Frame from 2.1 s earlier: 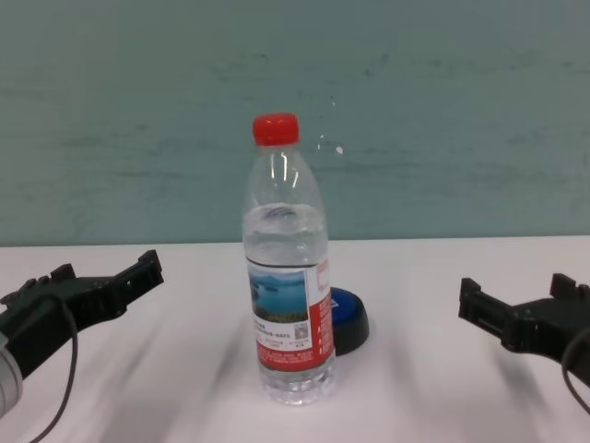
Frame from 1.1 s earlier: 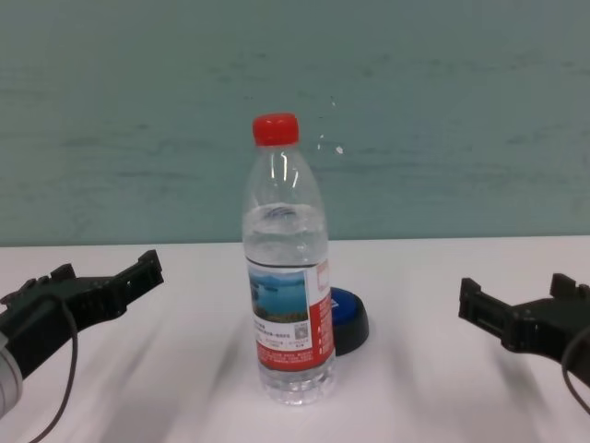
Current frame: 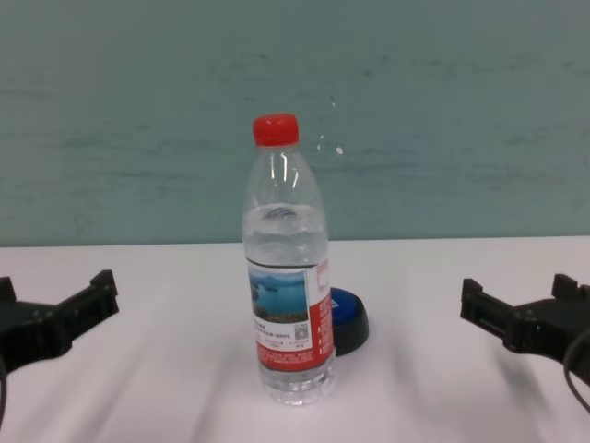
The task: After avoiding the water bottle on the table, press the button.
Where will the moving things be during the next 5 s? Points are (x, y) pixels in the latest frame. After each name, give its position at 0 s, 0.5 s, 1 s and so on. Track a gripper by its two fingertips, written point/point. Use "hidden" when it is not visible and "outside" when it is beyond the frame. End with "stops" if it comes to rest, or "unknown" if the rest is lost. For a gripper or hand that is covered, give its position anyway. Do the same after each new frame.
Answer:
left gripper: (7, 286)/(106, 281) (20, 317)/(124, 321) (49, 345)/(146, 365) (59, 332)/(150, 357) (69, 332)/(158, 360) (100, 311)/(184, 339) (143, 301)/(224, 331) (171, 304)/(249, 336) (176, 302)/(255, 334) (175, 302)/(255, 334) (168, 304)/(249, 338)

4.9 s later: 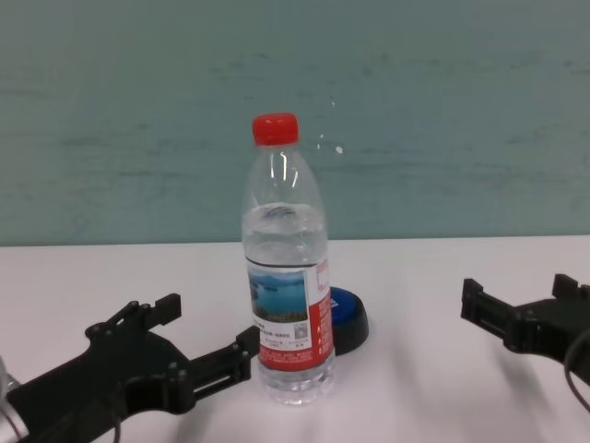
left gripper: (174, 305)/(254, 337) (142, 302)/(227, 343) (114, 303)/(201, 344) (60, 293)/(146, 334) (26, 278)/(94, 315) (4, 259)/(44, 289) (0, 246)/(57, 272) (36, 231)/(98, 249) (97, 228)/(158, 246) (137, 230)/(197, 250) (176, 232)/(236, 253)

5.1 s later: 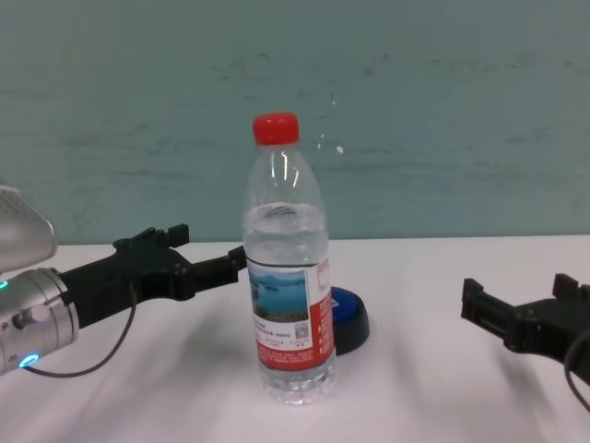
left gripper: (184, 233)/(244, 254) (186, 233)/(246, 255) (187, 233)/(247, 256) (188, 234)/(248, 258) (190, 230)/(250, 254) (190, 228)/(250, 252) (172, 223)/(234, 248) (115, 210)/(186, 236) (82, 208)/(160, 238) (69, 220)/(153, 253) (82, 242)/(172, 274)

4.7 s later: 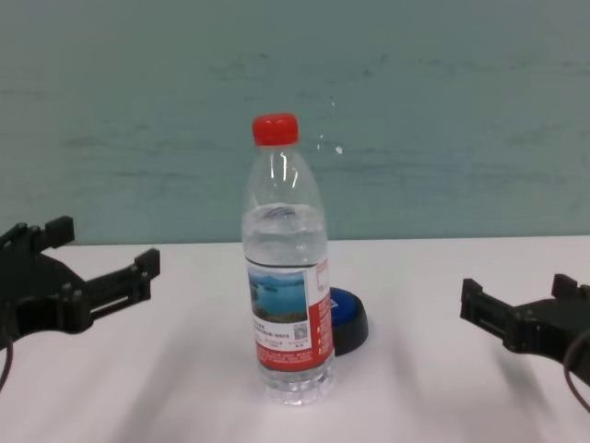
left gripper: (67, 228)/(154, 260) (92, 251)/(183, 282) (77, 268)/(169, 295) (72, 287)/(163, 311) (66, 276)/(156, 292) (67, 283)/(157, 299) (68, 289)/(158, 307) (68, 293)/(159, 312) (68, 293)/(159, 312) (73, 289)/(162, 306) (85, 279)/(176, 300)

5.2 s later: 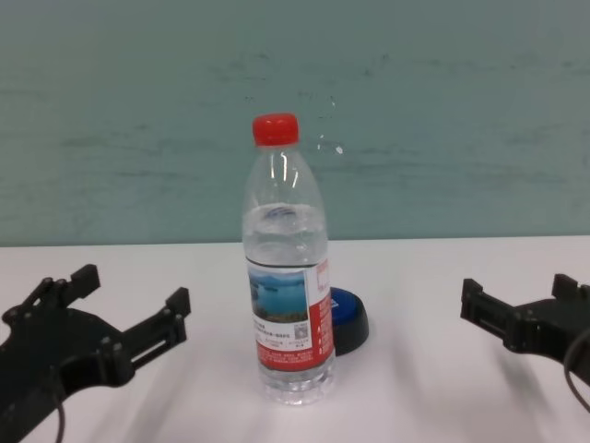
left gripper: (91, 275)/(183, 299) (98, 287)/(190, 316) (90, 297)/(182, 325) stops
right gripper: (469, 289)/(560, 283) (469, 289)/(560, 283) (469, 289)/(560, 283) (476, 281)/(566, 276) (498, 253)/(583, 246) (469, 262)/(551, 245) (444, 274)/(521, 252) (420, 287)/(492, 262) (419, 294)/(490, 268) (435, 298)/(506, 271) (459, 295)/(532, 268)

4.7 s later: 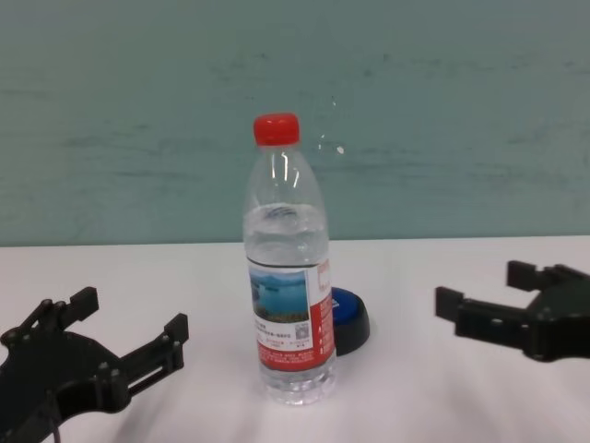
right gripper: (441, 299)/(513, 272) (472, 293)/(546, 265) (483, 291)/(558, 262) (493, 275)/(565, 248) (501, 240)/(569, 214) (486, 225)/(550, 201) (458, 226)/(519, 205) (431, 227)/(489, 209) (405, 230)/(460, 214) (384, 236)/(437, 219) (370, 245)/(422, 228)

